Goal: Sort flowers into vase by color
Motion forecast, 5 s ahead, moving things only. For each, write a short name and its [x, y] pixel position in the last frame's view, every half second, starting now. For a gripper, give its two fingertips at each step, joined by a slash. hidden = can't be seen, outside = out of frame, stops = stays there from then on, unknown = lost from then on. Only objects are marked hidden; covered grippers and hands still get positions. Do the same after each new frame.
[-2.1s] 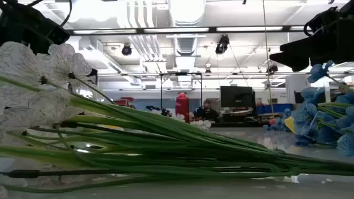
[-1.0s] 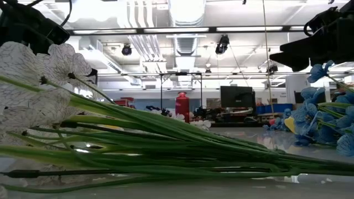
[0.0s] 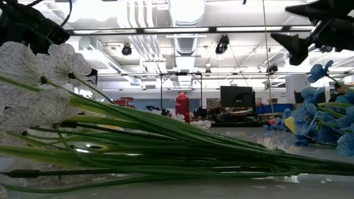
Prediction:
white flower bunch: [191, 123] [191, 123] [191, 123] [191, 123] [191, 122] [182, 84] [172, 35] [178, 48] [176, 54] [175, 59] [174, 62]
robot's left gripper: [95, 73]/[80, 65] [95, 74]/[80, 65] [95, 74]/[80, 65] [95, 75]/[80, 66] [95, 74]/[80, 66] [95, 74]/[80, 66] [95, 74]/[80, 66] [95, 75]/[80, 67] [97, 67]/[84, 58] [100, 25]/[86, 11] [98, 21]/outside
robot's right gripper: [278, 20]/[266, 43] [241, 45]/[243, 69] [186, 85]/[204, 102] [181, 123]/[202, 124] [186, 132]/[199, 133] [166, 75]/[167, 75] [176, 30]/[176, 30] [178, 44]/[178, 44] [177, 56]/[178, 57] [176, 66]/[182, 70] [187, 62]/[194, 67]

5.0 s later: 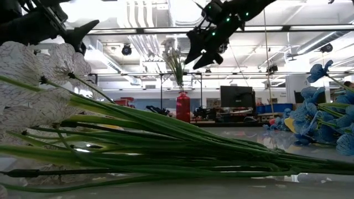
white flower bunch: [124, 133] [124, 133] [124, 133] [124, 133] [126, 133] [130, 134] [128, 134] [116, 114] [136, 65] [172, 22] [197, 21]
robot's left gripper: [98, 21]/outside [97, 22]/outside [99, 42]/[87, 16] [98, 47]/[85, 22] stops
robot's right gripper: [187, 62]/[194, 67] [178, 34]/[184, 44] [176, 24]/[183, 44] [181, 83]/[187, 98] [135, 106]/[145, 116] [166, 122]/[169, 126] [164, 133]/[169, 135] [169, 139]/[169, 139] [130, 14]/[130, 14] [168, 13]/[168, 13] [200, 25]/[200, 25]

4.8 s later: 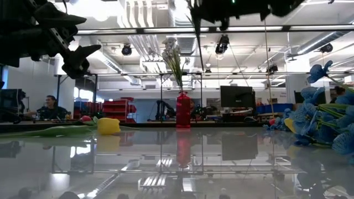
white flower bunch: [195, 14] [198, 32] [190, 43] [188, 46] [184, 56] [182, 62] stops
robot's left gripper: [99, 47]/[85, 23] [99, 47]/[85, 23] [99, 47]/[85, 23] [99, 47]/[85, 23] [99, 47]/[85, 23] [99, 47]/[85, 23] [99, 47]/[85, 23] [99, 47]/[85, 23] [99, 47]/[85, 23] [99, 47]/[85, 23] [106, 44]/[98, 20]
robot's right gripper: [193, 14]/[193, 14] [192, 36]/[193, 36] [187, 43]/[187, 43] [185, 46]/[185, 46] [180, 60]/[182, 61] [186, 68]/[191, 71] [200, 62]/[206, 66] [201, 48]/[206, 57] [221, 42]/[236, 58] [295, 52]/[297, 64] outside/[353, 46]

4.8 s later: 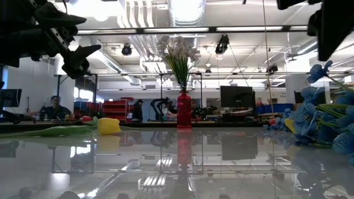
yellow tulip: [324, 130] [324, 130] [324, 130] [324, 130] [321, 122] [314, 102] [274, 112] [275, 128] [291, 130] [287, 120] [276, 94]
blue flower bunch: [330, 116] [330, 116] [330, 116] [329, 117] [326, 118] [321, 119] [300, 122] [310, 118] [315, 115] [314, 115] [312, 114]
robot's left gripper: [99, 47]/[86, 23] [109, 46]/[105, 25] [101, 17]/outside [94, 0]/outside [99, 7]/outside [98, 7]/outside [109, 3]/outside outside [95, 15]/outside stops
robot's right gripper: [329, 41]/[325, 57] outside outside outside outside [348, 101]/[348, 101] [297, 111]/[297, 111] [338, 125]/[338, 125] outside outside outside

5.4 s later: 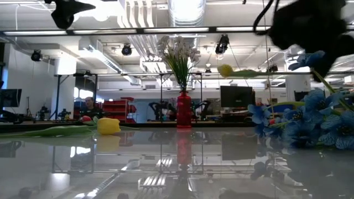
yellow tulip: [267, 73] [252, 98] [237, 122] [231, 127] [228, 127] [223, 111] [214, 46] [208, 35] [192, 41] [192, 39] [192, 42]
robot's left gripper: [97, 7]/outside outside [100, 3]/outside [114, 18]/[113, 0] [112, 13]/outside [103, 6]/outside [110, 19]/[112, 6] [116, 31]/[120, 19] [113, 30]/[116, 18] [111, 29]/[114, 17] [110, 29]/[114, 16]
robot's right gripper: [313, 81]/[313, 81] [292, 128]/[293, 128] [238, 104]/[243, 106] [230, 121]/[236, 121] [231, 132]/[236, 131] [217, 116]/[217, 116] [217, 37]/[217, 37] [204, 30]/[204, 30] [189, 33]/[189, 33] [191, 30]/[192, 30] [192, 33]/[192, 33]

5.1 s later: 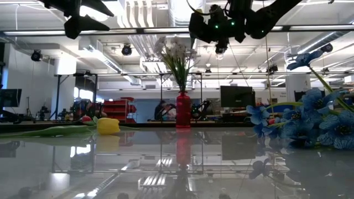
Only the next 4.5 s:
yellow tulip: [192, 43] [186, 44] [184, 56] [185, 62] stops
yellow tulip: [67, 130] [67, 130] [67, 130] [67, 130] [67, 130] [67, 130] [77, 119] [106, 81] [152, 15] [158, 9]
robot's left gripper: [110, 29]/[113, 17] [106, 35]/[109, 23] [84, 57]/[86, 44] [84, 63]/[85, 53] [71, 86]/[71, 77] [58, 116]/[56, 112] [62, 137]/[61, 137] [117, 69]/[117, 69] outside outside
robot's right gripper: [192, 35]/[192, 35] [185, 35]/[185, 36] [180, 54]/[180, 54] [181, 55]/[185, 57] [192, 42]/[197, 46] [207, 19]/[214, 23] [211, 16]/[218, 20] [213, 5]/[219, 13] outside/[183, 5] outside

